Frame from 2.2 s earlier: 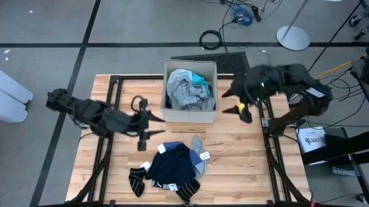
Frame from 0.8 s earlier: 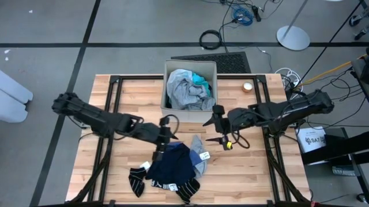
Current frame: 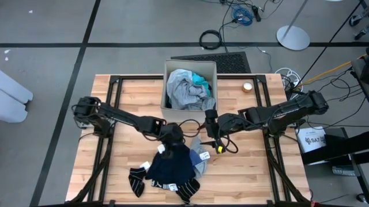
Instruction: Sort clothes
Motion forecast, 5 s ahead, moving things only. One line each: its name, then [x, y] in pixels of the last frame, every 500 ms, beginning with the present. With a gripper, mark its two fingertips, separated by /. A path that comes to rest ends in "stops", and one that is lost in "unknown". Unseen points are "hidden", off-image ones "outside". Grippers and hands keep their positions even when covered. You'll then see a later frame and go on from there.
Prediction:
navy underwear: [171, 167] [171, 167] [171, 166] [171, 166] [171, 166] [171, 166] [171, 166] [171, 166] [171, 166] [171, 161] [170, 150]
blue sock: [171, 148] [171, 148] [172, 147] [172, 145] hidden hidden [184, 138] stops
robot's left gripper: [178, 143]/[177, 150] [174, 143]/[174, 149] [174, 143]/[174, 144] [176, 145]/[176, 145] [178, 146]/[177, 148] [177, 142]/[177, 147] [178, 154]/[177, 159] [181, 160]/[179, 164] [179, 160]/[179, 162] [173, 156]/[173, 156] [170, 133]/[170, 133]

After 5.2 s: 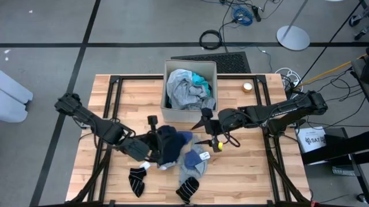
navy underwear: [170, 146] [178, 148] [177, 149] [177, 148] [177, 147] [177, 146] [181, 141] [195, 119] [199, 87] [186, 72] [188, 80]
blue sock: [183, 137] [188, 137] [188, 137] hidden hidden hidden hidden hidden [190, 133] stops
robot's left gripper: [175, 134]/[175, 134] [179, 135]/[179, 135] [179, 134]/[179, 134] [179, 134]/[179, 134] [179, 129]/[180, 132] [177, 119]/[180, 129] [156, 107]/[162, 117] [147, 101]/[154, 110] stops
robot's right gripper: [194, 143]/[191, 129] [184, 147]/[180, 134] [182, 146]/[179, 134] [181, 139]/[180, 138] [180, 135]/[180, 135] [180, 135]/[180, 135] [186, 128]/[186, 128] [195, 109]/[195, 109] [202, 61]/[202, 61] [184, 55]/[184, 55] [201, 72]/[201, 72]

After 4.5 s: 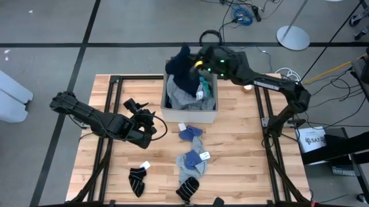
navy underwear: [186, 72] [188, 80] [192, 81] [196, 82] [197, 84] stops
robot's left gripper: [149, 103]/[155, 112] [149, 103]/[155, 112] [149, 104]/[155, 113] [150, 105]/[156, 114] [150, 105]/[156, 114] [150, 105]/[156, 114] [150, 105]/[156, 114] [154, 113]/[159, 123] [176, 142]/[176, 153] [181, 161]/[178, 170] [182, 177]/[177, 186]
robot's right gripper: [184, 55]/[184, 55] [201, 72]/[201, 72] [207, 70]/[207, 70] [207, 73]/[209, 70] [191, 83]/[194, 77] [190, 100]/[192, 95] [190, 95]/[192, 89] [193, 116]/[192, 110] [208, 164]/[204, 158] [211, 163]/[208, 156] [211, 163]/[208, 156]

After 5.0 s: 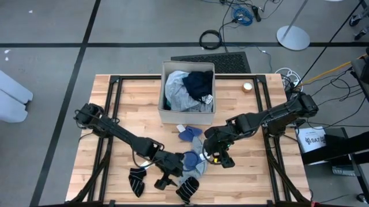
black striped sock: [187, 190] [187, 190] [187, 190] [187, 190] [187, 183] [186, 176] [182, 162] [184, 155] [181, 154] stops
robot's left gripper: [182, 177]/[177, 186] [184, 179]/[178, 189] [186, 177]/[184, 186] [186, 178]/[186, 185] [185, 179]/[185, 180] [185, 175]/[184, 175] [180, 154]/[180, 154] [180, 148]/[180, 148] stops
robot's right gripper: [211, 163]/[208, 156] [212, 163]/[209, 156] [212, 163]/[209, 156] [212, 162]/[209, 156] [212, 162]/[209, 155] [214, 161]/[211, 155] [203, 152]/[201, 145] [198, 151]/[195, 143] [194, 156]/[191, 148] [189, 153]/[186, 145] [189, 156]/[186, 148]

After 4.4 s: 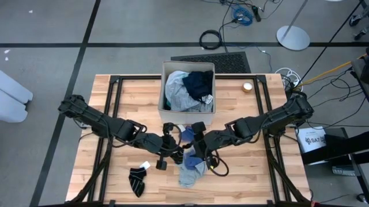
navy underwear: [198, 86] [198, 86] [198, 86] [198, 86] [198, 86] [198, 86] [198, 86] [198, 86] [198, 86] [200, 94] [201, 99]
black striped sock: [178, 154] [179, 155] [181, 155] [183, 148] [188, 111] [178, 88] [175, 83] [174, 82] [172, 82] [173, 88] [174, 91]
blue sock: [189, 133] [189, 133] [189, 133] [189, 133] [189, 133] [189, 133] [189, 133] [189, 133] [189, 133] [187, 139] [186, 143]
gray fabric bin: [187, 93] [187, 93] [187, 93] [187, 93] [187, 93] [187, 93] [187, 93] [187, 93] [187, 93] [187, 99] [188, 104]
robot's left gripper: [183, 149]/[183, 149] [182, 149]/[182, 149] [183, 150]/[183, 150] [184, 144]/[183, 145] [174, 122]/[176, 129] [170, 122]/[172, 129] [170, 122]/[172, 129] [170, 122]/[172, 129] [170, 125]/[172, 133] [146, 148]/[147, 155] [141, 163]/[141, 169]
robot's right gripper: [190, 154]/[187, 146] [189, 156]/[186, 147] [186, 153]/[184, 147] [185, 141]/[185, 141] [190, 102]/[190, 102] [183, 71]/[183, 71] [176, 74]/[176, 74] [177, 72]/[179, 70] [183, 82]/[186, 76] [189, 119]/[190, 112] [188, 126]/[187, 118]

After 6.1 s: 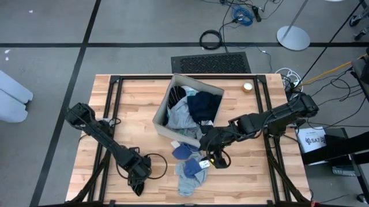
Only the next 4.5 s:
black striped sock with tag: [137, 182] [137, 179] hidden [174, 153] [177, 151] [180, 151] [183, 153] [182, 152] [186, 135] [192, 113]
robot's left gripper: [136, 166]/[136, 172] [139, 165]/[138, 165] [160, 160]/[160, 160] [172, 151]/[172, 152] [176, 146]/[176, 146] [179, 144]/[179, 145] [184, 148]/[184, 148] [184, 147]/[184, 147] [179, 136]/[180, 143] [167, 122]/[170, 132]
robot's right gripper: [201, 160]/[199, 151] [205, 159]/[202, 151] [208, 158]/[205, 150] [197, 151]/[194, 141] [192, 156]/[188, 146] [186, 154]/[183, 144] [185, 157]/[181, 148] [180, 158]/[177, 150] [183, 145]/[183, 145] [184, 98]/[184, 98]

